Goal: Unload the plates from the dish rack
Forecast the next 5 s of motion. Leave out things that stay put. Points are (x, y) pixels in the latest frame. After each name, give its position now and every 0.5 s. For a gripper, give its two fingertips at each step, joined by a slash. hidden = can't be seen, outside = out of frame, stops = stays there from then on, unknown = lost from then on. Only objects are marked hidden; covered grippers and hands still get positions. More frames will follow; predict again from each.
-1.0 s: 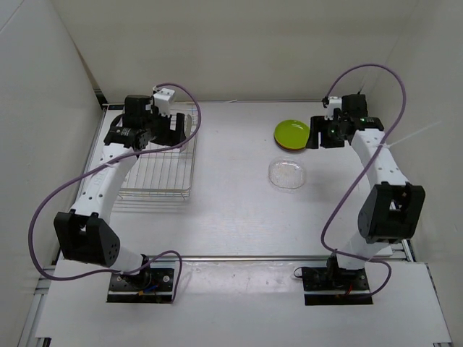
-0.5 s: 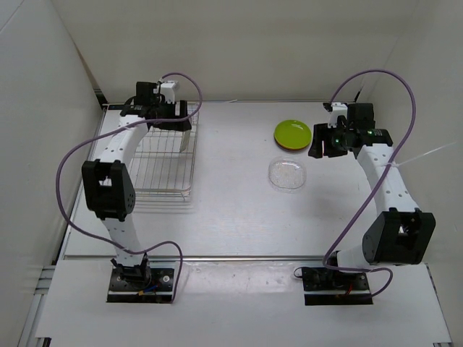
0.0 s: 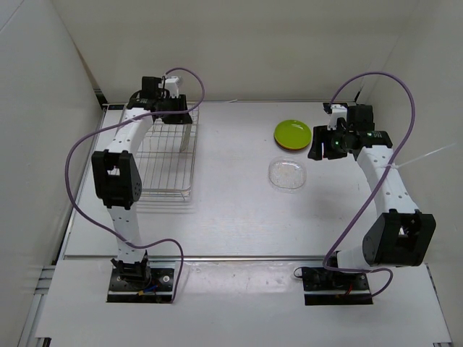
smoky translucent glass plate: (186, 134) (186, 134) (186, 133) (180, 118) (223, 117) (246, 144) (269, 153) (274, 153) (277, 150) (284, 155) (290, 164)
robot's left gripper: (184, 122)/(193, 122) (189, 124)/(193, 124) (192, 128)/(192, 128) (189, 116)/(189, 116) (217, 125)/(217, 125) (241, 166)/(240, 166) (267, 176)/(267, 176) (272, 175)/(271, 176) (282, 165)/(270, 187) (229, 133)/(230, 159) (152, 118)/(175, 134)
robot's right gripper: (309, 156)/(323, 154) (309, 156)/(323, 154) (309, 156)/(324, 154) (309, 156)/(323, 154) (313, 143)/(327, 142) (300, 140)/(315, 132) (287, 150)/(300, 142) (292, 147)/(293, 147) (297, 143)/(297, 143) (307, 148)/(307, 148) (308, 158)/(308, 158)

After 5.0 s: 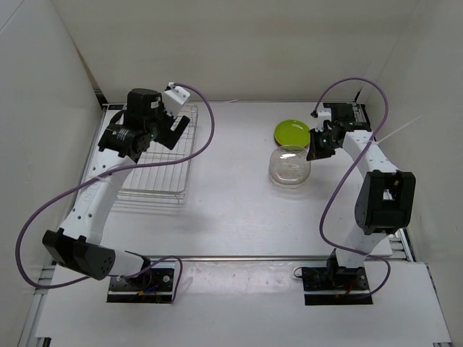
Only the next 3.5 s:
robot's left gripper: (153, 118)/(175, 134) (156, 122)/(179, 137) (156, 124)/(179, 139) (157, 126)/(180, 141) (158, 127)/(181, 141) (152, 132)/(176, 144) (126, 142)/(152, 142) (119, 143)/(145, 142)
robot's right gripper: (308, 159)/(308, 159) (307, 158)/(307, 158) (306, 161)/(306, 161) (306, 164)/(306, 164) (302, 164)/(308, 164) (302, 156)/(322, 156) (332, 145)/(357, 146) (334, 150)/(360, 152)

